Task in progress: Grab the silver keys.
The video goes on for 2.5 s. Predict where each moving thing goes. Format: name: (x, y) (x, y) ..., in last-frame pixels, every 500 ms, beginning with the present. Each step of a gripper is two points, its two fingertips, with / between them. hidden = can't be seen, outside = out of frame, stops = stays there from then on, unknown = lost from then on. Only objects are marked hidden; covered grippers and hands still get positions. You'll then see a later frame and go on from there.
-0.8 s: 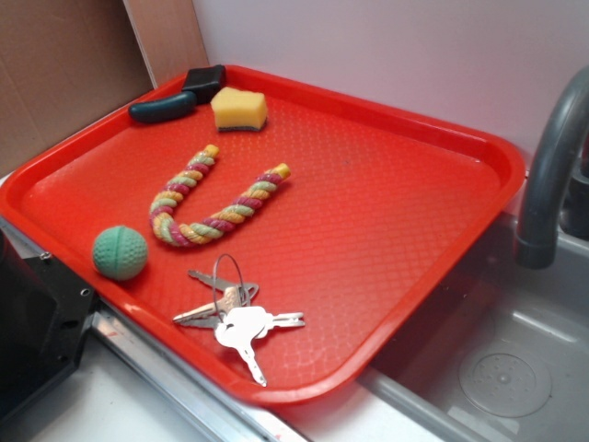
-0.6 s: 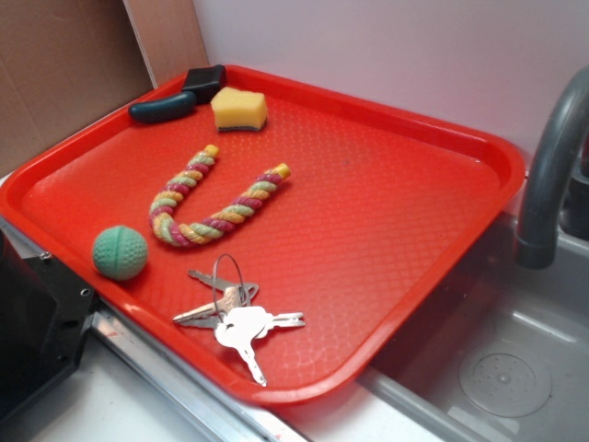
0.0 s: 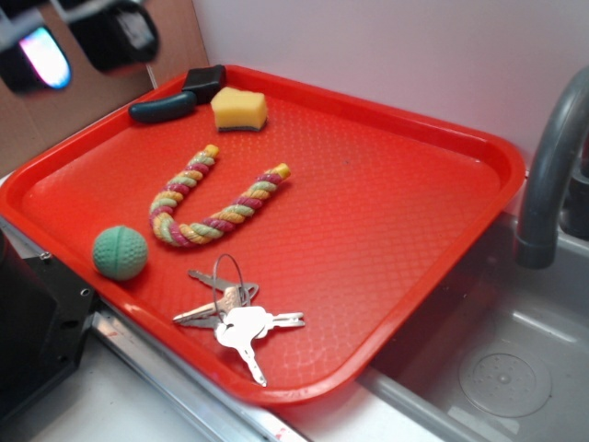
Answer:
silver keys on wire ring: (237, 320) (237, 320) (237, 320) (237, 320) (236, 314) (200, 184)
robot's right gripper: (61, 85)/(130, 65) (177, 220)/(254, 181) (206, 287)/(286, 277) (220, 310)/(262, 311) (225, 298)/(246, 302) (144, 108)/(162, 114)

